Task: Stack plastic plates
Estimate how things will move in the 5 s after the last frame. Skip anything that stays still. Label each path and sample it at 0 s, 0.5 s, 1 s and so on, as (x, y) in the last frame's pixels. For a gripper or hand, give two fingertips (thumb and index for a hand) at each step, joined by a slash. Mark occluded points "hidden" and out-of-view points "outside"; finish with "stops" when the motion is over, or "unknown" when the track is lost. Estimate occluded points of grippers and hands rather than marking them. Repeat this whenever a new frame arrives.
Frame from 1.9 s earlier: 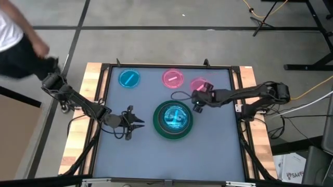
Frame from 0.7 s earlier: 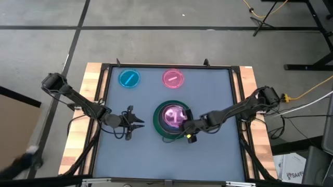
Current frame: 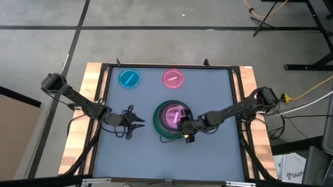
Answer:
blue plastic plate: (129, 78) (129, 78) (129, 78) (129, 78) (129, 78) (128, 77) (132, 80) (145, 87) (157, 103) (168, 114) (176, 116)
robot's left gripper: (145, 122)/(145, 125) (147, 111)/(148, 116) (134, 95)/(137, 99) (131, 87)/(133, 91) (131, 84)/(133, 88) (132, 85)/(132, 85) (135, 89)/(135, 89) (146, 96)/(146, 96) (156, 116)/(156, 116) (169, 128)/(169, 128) (174, 127)/(174, 127)
robot's right gripper: (178, 128)/(177, 123) (181, 132)/(180, 126) (183, 133)/(182, 127) (183, 133)/(182, 127) (183, 133)/(182, 127) (183, 133)/(182, 127) (184, 135)/(183, 129) (187, 140)/(186, 134) (191, 144)/(190, 138) (195, 149)/(195, 143) (196, 149)/(196, 142)

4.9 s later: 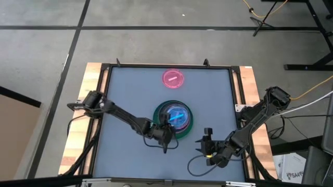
pink plastic plate: (173, 78) (173, 78) (173, 78) (173, 78) (173, 78) (173, 78) (174, 78) (171, 77) (167, 75) (166, 77) (166, 78)
operator's hand: outside outside outside outside outside (144, 172)/(136, 171) (149, 170)/(142, 168) (151, 169)/(144, 166) (148, 168)/(140, 166) outside (140, 184)/(135, 183)
robot's left gripper: (174, 127)/(174, 127) (174, 127)/(173, 130) (167, 116)/(166, 119) (160, 91)/(160, 93) (158, 81)/(157, 84) (161, 78)/(160, 80) (163, 79)/(162, 81) (165, 79)/(163, 81) (163, 79)/(161, 81) (161, 74)/(160, 77) (155, 70)/(156, 72)
robot's right gripper: (196, 149)/(196, 142) (196, 149)/(196, 143) (195, 147)/(195, 141) (195, 143)/(196, 137) (195, 138)/(196, 132) (195, 133)/(198, 127) stops

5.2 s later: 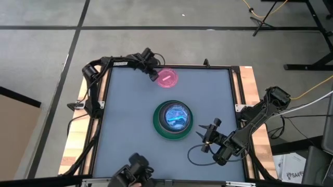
pink plastic plate: (166, 78) (168, 78) (167, 78) (165, 78) (167, 89) (172, 111) (175, 117) stops
robot's left gripper: (155, 72)/(157, 75) (157, 75)/(159, 77) (161, 76)/(161, 76) (159, 70)/(159, 70) (163, 74)/(163, 74) (170, 103)/(170, 103) (173, 104)/(173, 105) (170, 100)/(170, 103) (154, 108)/(153, 110) (139, 107)/(139, 108) (133, 106)/(133, 106)
robot's right gripper: (196, 131)/(199, 126) (196, 132)/(199, 126) (196, 134)/(199, 128) (196, 135)/(198, 130) (196, 136)/(198, 130) (194, 137)/(196, 132) (194, 139)/(196, 133) (194, 140)/(196, 134) (189, 128)/(191, 123) (187, 123)/(187, 122) (201, 117)/(201, 117)

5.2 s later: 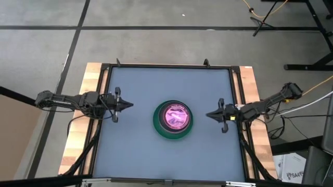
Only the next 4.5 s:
robot's right gripper: (206, 115)/(206, 115) (209, 112)/(209, 112) (209, 106)/(209, 106) stops

